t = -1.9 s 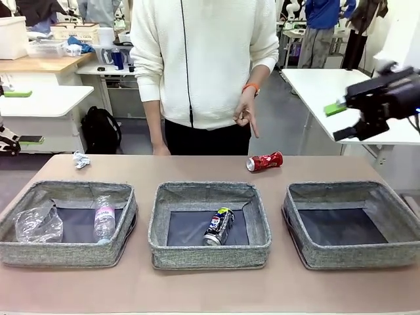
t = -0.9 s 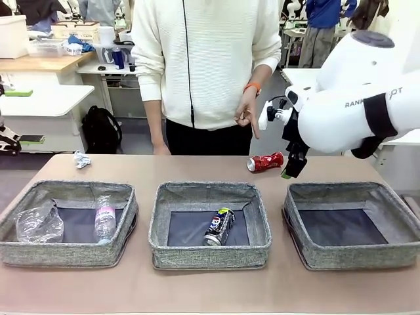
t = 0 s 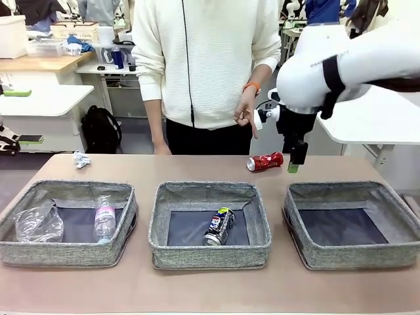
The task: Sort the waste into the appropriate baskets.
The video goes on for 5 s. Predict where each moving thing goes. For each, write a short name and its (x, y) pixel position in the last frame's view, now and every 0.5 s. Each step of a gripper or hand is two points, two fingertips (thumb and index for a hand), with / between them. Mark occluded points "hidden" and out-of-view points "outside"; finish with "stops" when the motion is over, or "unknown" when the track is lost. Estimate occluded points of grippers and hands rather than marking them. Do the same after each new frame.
crushed red soda can: (265, 162) (265, 162) (265, 162) (265, 162) (265, 162) (265, 162) (265, 163) (265, 163) (266, 164) (266, 165) (285, 161)
hand on the right: (235, 119)/(257, 138) (235, 119)/(256, 138) (234, 119)/(256, 139) (234, 120)/(255, 139) (234, 120)/(255, 139) (235, 120)/(256, 140) (235, 120)/(255, 140) (234, 121)/(255, 140) (234, 121)/(255, 141) (233, 121)/(255, 141) (234, 133)/(240, 142)
robot's right gripper: (287, 152)/(291, 170) (276, 139)/(283, 158) (273, 146)/(277, 166) (268, 151)/(271, 170) (268, 150)/(272, 169) (270, 146)/(275, 163) (268, 151)/(273, 167) (269, 160)/(270, 166) (269, 163)/(270, 166) (269, 163)/(272, 168) (283, 157)/(284, 163)

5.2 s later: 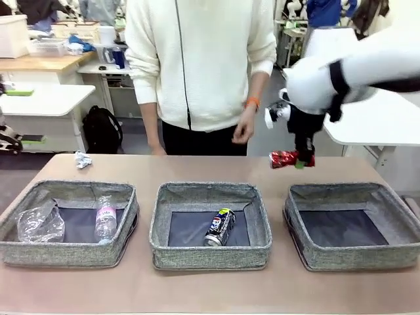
crushed red soda can: (292, 159) (296, 165) (288, 134) (250, 104) (241, 99) (232, 85) (207, 52) (198, 51) stops
hand on the left: (166, 161)/(160, 170) (157, 162)/(153, 171) (156, 163)/(151, 171) (159, 162)/(154, 171) (170, 162)/(164, 170) (179, 160)/(173, 169) (181, 159)/(175, 168) (175, 160)/(170, 168) stops
hand on the right: (234, 137)/(234, 142) (236, 159)/(241, 169) (235, 161)/(240, 170) (238, 160)/(243, 170) (245, 161)/(249, 171) (251, 161)/(255, 171) (253, 161)/(257, 172) (245, 160)/(249, 170) (242, 159)/(246, 170) (239, 157)/(243, 166) (226, 149)/(231, 160)
robot's right gripper: (298, 159)/(299, 166) (302, 164)/(303, 172) (296, 136)/(292, 142) (248, 105)/(236, 109) (254, 109)/(241, 112) (249, 88)/(231, 90) (217, 66)/(196, 64) (210, 66)/(190, 63) stops

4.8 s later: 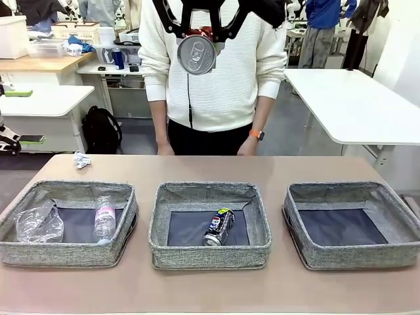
crushed red soda can: (198, 51) (198, 51) (198, 51) (197, 54) (201, 85) (213, 151) (218, 195) (213, 206) (209, 218) (212, 222) (211, 222)
black Pepsi can: (219, 228) (219, 228) (219, 228) (219, 228) (219, 228) (219, 228) (221, 229) (224, 231) (227, 233) stops
hand on the left: (173, 161)/(167, 169) (173, 161)/(167, 169) (172, 161)/(166, 169) (172, 161)/(166, 169) (172, 161)/(167, 169) (172, 161)/(166, 169) (172, 161)/(166, 169) (172, 161)/(166, 169) (172, 161)/(166, 169) (171, 161)/(165, 169) (165, 161)/(159, 170)
hand on the right: (237, 155)/(240, 163) (211, 139)/(216, 156) (197, 136)/(207, 156) (195, 136)/(208, 157) (195, 135)/(208, 157) (195, 136)/(208, 157) (195, 136)/(208, 157) (196, 137)/(208, 157) (196, 137)/(209, 157) (198, 137)/(211, 157) (207, 135)/(213, 142)
robot's right gripper: (210, 66)/(190, 63) (210, 66)/(190, 63) (210, 66)/(190, 63) (210, 66)/(189, 63) (201, 100)/(182, 99) (214, 186)/(198, 185) (230, 196)/(216, 195) (239, 192)/(212, 190) (241, 189)/(209, 185) (240, 190)/(202, 183) (223, 157)/(195, 122)

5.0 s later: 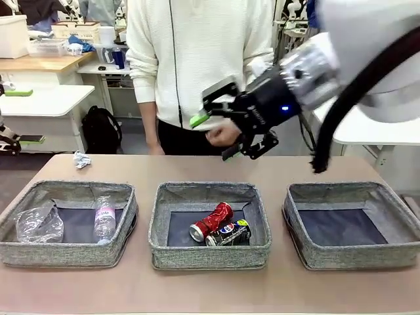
hand on the left: (165, 161)/(159, 170) (158, 162)/(153, 171) (157, 163)/(152, 171) (159, 162)/(154, 171) (164, 160)/(159, 169) (170, 158)/(164, 167) (158, 133)/(147, 136) (128, 130)/(104, 134) (121, 131)/(94, 136) stops
hand on the right: (207, 135)/(213, 142) (237, 160)/(241, 169) (236, 161)/(240, 170) (237, 161)/(241, 171) stops
robot's left gripper: (31, 96)/(42, 138) (31, 96)/(42, 138) (31, 96)/(42, 138) (31, 96)/(42, 138) (31, 96)/(42, 138) (31, 96)/(42, 138) (31, 96)/(42, 138) (31, 96)/(42, 138) (31, 96)/(42, 138) (45, 118)/(41, 147) (45, 146)/(21, 147)
robot's right gripper: (223, 157)/(195, 122) (282, 106)/(295, 52) (333, 156)/(336, 114) (332, 151)/(336, 108) stops

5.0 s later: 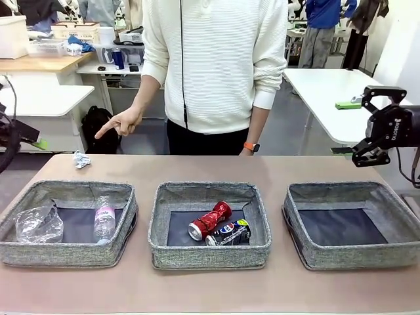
crumpled white paper: (81, 160) (81, 160) (81, 160) (81, 160) (81, 160) (82, 160) (82, 159) (83, 157) (76, 151) (59, 146) (44, 151)
hand on the left: (121, 133)/(96, 138) (123, 133)/(97, 138) (124, 133)/(99, 138) (125, 133)/(100, 138) (126, 133)/(102, 139) (127, 133)/(102, 140) (127, 133)/(103, 141) (127, 134)/(103, 141) (127, 136)/(106, 143) (131, 142)/(117, 149) (142, 152)/(132, 160)
robot's left gripper: (45, 146)/(21, 147) (48, 148)/(25, 149) (68, 148)/(47, 145) (79, 152)/(59, 149) (86, 157)/(68, 154) (88, 159)/(73, 156) (86, 159)/(76, 157) (82, 158)/(80, 158) (78, 153)/(76, 153) (48, 147)/(46, 147) (15, 159)/(14, 158)

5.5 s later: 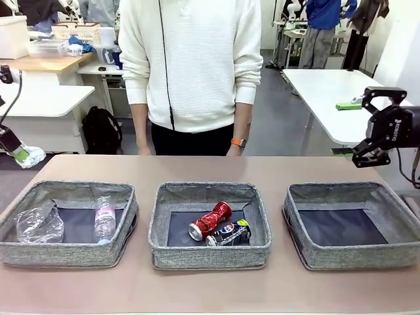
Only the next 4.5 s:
crumpled white paper: (30, 156) (111, 92) (179, 56) (214, 45) (219, 40) stops
hand on the left: (152, 161)/(146, 170) (154, 162)/(148, 171) (161, 162)/(155, 171) (168, 161)/(162, 170) stops
hand on the right: (226, 161)/(230, 171) (228, 161)/(232, 171) (233, 161)/(238, 171) (240, 161)/(244, 171) (241, 161)/(245, 171) (240, 160)/(245, 169) (238, 151)/(242, 160) (258, 138)/(264, 148) (279, 142)/(312, 152) (279, 142)/(315, 155)
robot's left gripper: (24, 158)/(22, 157) (92, 98)/(89, 97) (183, 58)/(178, 57) (209, 41)/(204, 41) (214, 46)/(209, 45) stops

